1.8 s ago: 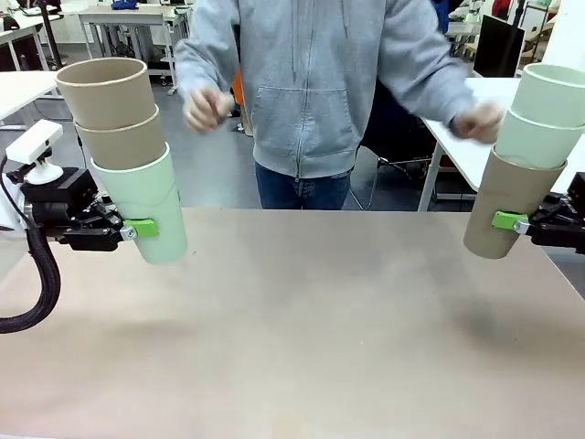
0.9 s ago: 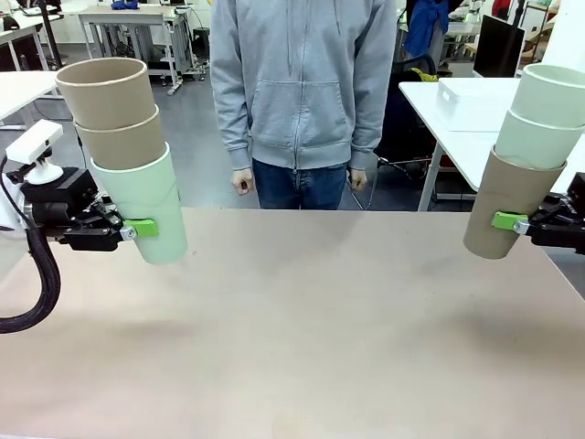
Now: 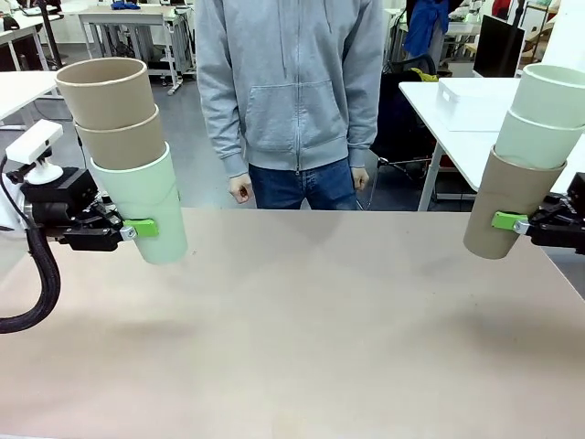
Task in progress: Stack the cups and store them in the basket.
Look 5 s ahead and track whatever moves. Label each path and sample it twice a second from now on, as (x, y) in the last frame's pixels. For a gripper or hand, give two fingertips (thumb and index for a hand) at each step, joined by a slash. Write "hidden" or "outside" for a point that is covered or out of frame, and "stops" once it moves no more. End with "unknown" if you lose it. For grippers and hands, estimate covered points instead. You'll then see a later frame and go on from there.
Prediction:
white plastic basket: (480, 104) (480, 104) (480, 104) (480, 104) (480, 104) (478, 104) (471, 105) (469, 109) (469, 107) (459, 89) (439, 102)
hand on the left: (250, 196)/(244, 200) (239, 197)/(233, 199) (256, 199)/(251, 203) (308, 197)/(303, 202) (379, 166)/(373, 171) (464, 109)/(460, 117) (475, 99)/(470, 110) (495, 107)/(490, 125) (490, 103)/(481, 123) (470, 76)/(460, 100) (421, 87)/(410, 113)
hand on the right: (356, 186)/(359, 189) (350, 188)/(354, 191) (353, 175)/(357, 179) (358, 156)/(361, 160) outside outside outside (463, 80)/(465, 86) (458, 80)/(464, 80) (455, 57)/(460, 59) (466, 69)/(461, 82)

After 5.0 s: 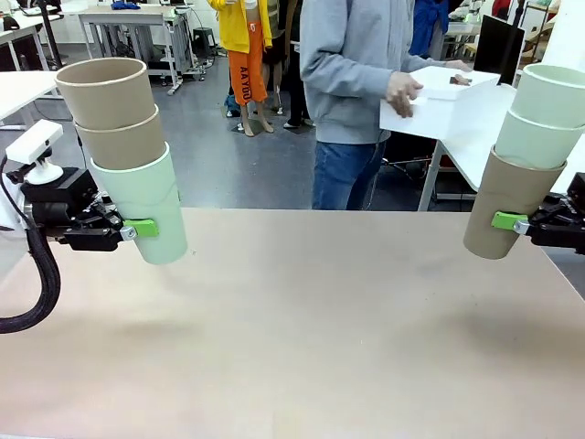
white plastic basket: (439, 102) (392, 128) (348, 153) (323, 179) (327, 217) (322, 231) (323, 238) stops
light green cup: (551, 100) (551, 100) (551, 100) (551, 100) (551, 100) (551, 100) (551, 100) (551, 100) (551, 100) (531, 85) (422, 112)
light green cup: (535, 145) (535, 145) (535, 145) (535, 145) (535, 145) (535, 145) (535, 145) (535, 145) (535, 145) (517, 134) (431, 153)
brown cup: (509, 204) (509, 204) (509, 204) (509, 204) (509, 204) (509, 204) (509, 204) (509, 204) (509, 204) (498, 195) (444, 206)
hand on the left: (421, 87)/(410, 113) (341, 108)/(338, 137) (270, 128)/(272, 156) (239, 147)/(239, 164) (223, 182)/(231, 198) (216, 193)/(224, 209) (217, 202)/(226, 218) (223, 202)/(228, 221) (241, 175)/(232, 206) (246, 169)/(232, 202) (248, 170)/(234, 203)
hand on the right: (466, 69)/(461, 82) (439, 93)/(433, 107) (415, 118)/(407, 131) (407, 149)/(397, 159) (427, 183)/(413, 192) (426, 201)/(410, 208) (428, 210)/(409, 217) (432, 222)/(414, 231) (438, 245)/(415, 245) (437, 255)/(412, 250) (437, 257)/(413, 252)
robot's right gripper: (477, 194)/(490, 217) (477, 194)/(490, 217) (477, 194)/(490, 217) (477, 194)/(490, 217) (477, 194)/(490, 217) (477, 194)/(490, 217) (477, 194)/(490, 217) (477, 194)/(490, 217) (477, 194)/(490, 217) (471, 186)/(482, 210) (413, 193)/(415, 219)

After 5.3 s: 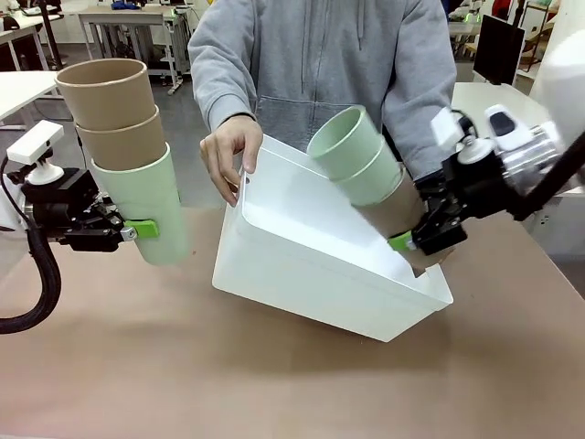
white plastic basket: (326, 242) (328, 242) (329, 244) (329, 244) (328, 246) (324, 251) (324, 254) (328, 254) (333, 251) (340, 247) (341, 237)
light green cup: (346, 145) (295, 200) (291, 229) (292, 229) (292, 232) (287, 241) (286, 249) (291, 256) (297, 266) (302, 264) (300, 258)
light green cup: (371, 178) (324, 219) (323, 243) (325, 243) (324, 246) (317, 254) (315, 261) (321, 267) (328, 275) (333, 273) (330, 262)
brown cup: (408, 221) (370, 245) (373, 266) (375, 264) (373, 267) (364, 276) (362, 282) (367, 286) (373, 292) (378, 286) (374, 269)
hand on the left: (250, 171)/(235, 204) (253, 174)/(239, 205) (252, 175)/(239, 206) (251, 174)/(238, 205) (248, 177)/(236, 208) (243, 188)/(231, 214) (241, 195)/(230, 219) (244, 197)/(234, 222) (248, 196)/(238, 220) (246, 195)/(237, 219) (231, 192)/(235, 208)
hand on the right: (437, 259)/(414, 252) (439, 262)/(417, 255) (441, 264)/(419, 260) (443, 265)/(420, 261) (441, 267)/(419, 263) (436, 273)/(413, 264) (434, 276)/(412, 265) (439, 274)/(417, 264) (443, 271)/(421, 260) (452, 257)/(430, 249) (458, 222)/(439, 222)
robot's right gripper: (386, 218)/(385, 247) (357, 245)/(354, 273) (354, 271)/(353, 302) (357, 270)/(356, 301) (357, 272)/(357, 303) (349, 279)/(344, 310) (344, 272)/(340, 306) (374, 240)/(371, 271) (474, 188)/(473, 216) (557, 167)/(566, 194) (552, 168)/(559, 196)

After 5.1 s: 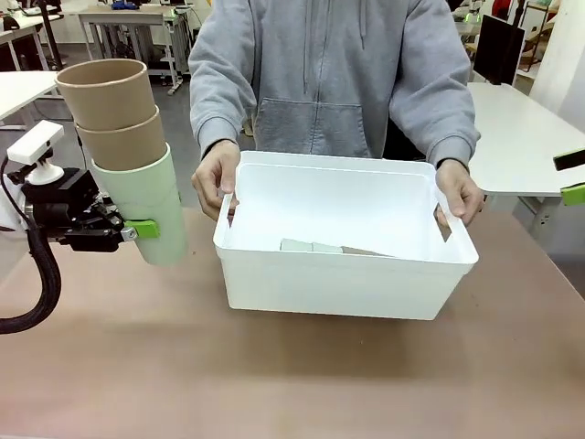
brown cup: (109, 101) (109, 101) (152, 83) (195, 66) (239, 48) (331, 95) (356, 163) (368, 179) (381, 198) (379, 212) (369, 226)
brown cup: (123, 147) (123, 147) (158, 130) (192, 113) (227, 95) (302, 120) (328, 174) (340, 188) (352, 207) (352, 221) (342, 234)
light green cup: (144, 207) (144, 207) (165, 191) (187, 174) (209, 158) (254, 162) (274, 193) (288, 208) (302, 223) (304, 235) (295, 248)
light green cup: (299, 257) (294, 260) (280, 269) (266, 277) (252, 286) stops
light green cup: (329, 260) (324, 260) (309, 266) (295, 273) (281, 279) (279, 281) (279, 284) stops
brown cup: (373, 265) (369, 260) (354, 263) (338, 266) (323, 270) (323, 272) (323, 276) stops
hand on the left: (228, 191)/(234, 206) (219, 197)/(229, 218) (218, 207)/(230, 227) (217, 217)/(230, 237) (216, 227)/(230, 247) (215, 228)/(230, 248) (214, 230)/(229, 250) (219, 232)/(234, 252) stops
hand on the right: (459, 214)/(441, 216) (452, 194)/(436, 199) (447, 187)/(434, 194) (442, 181)/(432, 188) (438, 175)/(430, 182) (439, 178)/(431, 185) (441, 184)/(431, 190) (442, 189)/(432, 194) (441, 189)/(431, 195) (437, 190)/(427, 195) (436, 193)/(426, 197)
robot's left gripper: (159, 229)/(179, 197) (159, 229)/(179, 197) (159, 229)/(179, 197) (160, 230)/(180, 198) (217, 186)/(225, 158) (264, 196)/(263, 169) (280, 223)/(274, 197) (294, 240)/(285, 215) (309, 252)/(301, 225) (311, 262)/(303, 233) (322, 258)/(314, 226)

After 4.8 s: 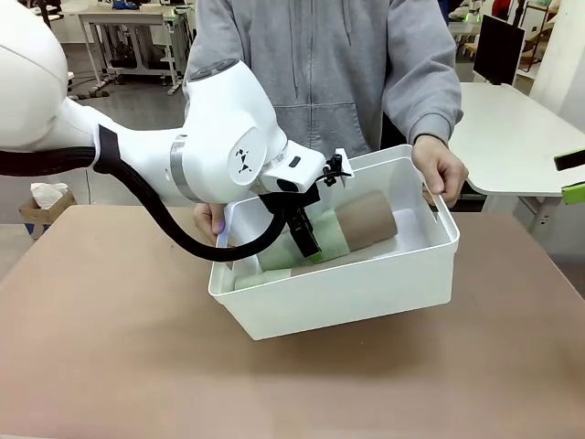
white plastic basket: (339, 243) (339, 243) (336, 237) (329, 221) (319, 217) (321, 204) (320, 183) (314, 167) (344, 152) (382, 132) (423, 107)
brown cup: (375, 217) (364, 234) (363, 230) (357, 216) (350, 214) (351, 200) (346, 179) (336, 157) (349, 136) (381, 118) (414, 95)
brown cup: (348, 227) (336, 240) (336, 235) (330, 217) (323, 213) (324, 200) (323, 179) (317, 158) (332, 138) (368, 120) (407, 97)
light green cup: (303, 242) (287, 252) (284, 244) (273, 220) (265, 213) (270, 201) (273, 181) (276, 160) (301, 144) (345, 125) (396, 103)
light green cup: (254, 290) (254, 288) (250, 276) hidden (229, 235) hidden hidden hidden hidden hidden hidden
light green cup: (282, 285) (282, 283) (280, 272) hidden hidden hidden hidden hidden hidden hidden hidden
brown cup: (326, 277) (327, 277) hidden hidden hidden hidden hidden hidden hidden hidden (451, 94)
hand on the left: (218, 231)/(232, 249) (220, 231)/(232, 249) (219, 216)/(230, 234) (213, 177)/(220, 199) (206, 167)/(213, 189) (214, 157)/(220, 178) (225, 139)/(229, 159) (233, 129)/(236, 149) (261, 123)/(268, 155) (319, 108)/(324, 136) (386, 93)/(391, 116)
hand on the right: (437, 191)/(427, 196) (436, 194)/(426, 198) (440, 189)/(428, 195) (441, 184)/(426, 192) (434, 186)/(420, 193) (430, 170)/(416, 180) (416, 150)/(405, 163) (397, 138)/(389, 150) (409, 115)/(399, 128) (433, 94)/(421, 106) (457, 68)/(446, 80)
robot's left gripper: (318, 260)/(310, 230) (319, 252)/(313, 221) (258, 169)/(263, 147) (123, 124)/(143, 108) (96, 146)/(121, 125) (104, 145)/(129, 124) stops

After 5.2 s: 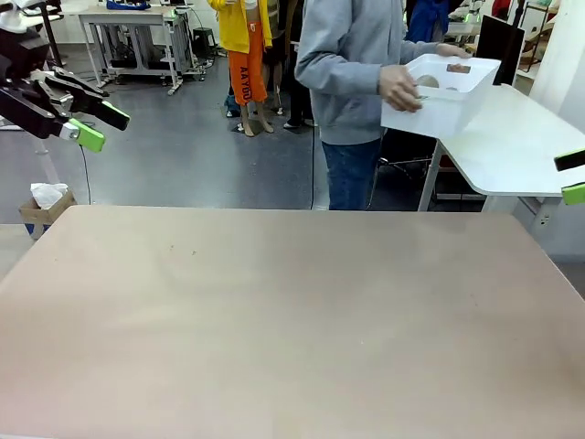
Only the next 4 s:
white plastic basket: (441, 95) (465, 84) (495, 96) (503, 109) stops
hand on the left: (416, 88)/(420, 107) (473, 75)/(471, 94) (507, 91)/(505, 108) (523, 102)/(518, 118) (470, 127)/(464, 140) (417, 153)/(410, 162) (384, 168)/(377, 176) stops
hand on the right: (466, 56)/(456, 69) (452, 48)/(459, 50) (481, 61)/(475, 71) (486, 77)/(484, 83) outside outside outside outside outside

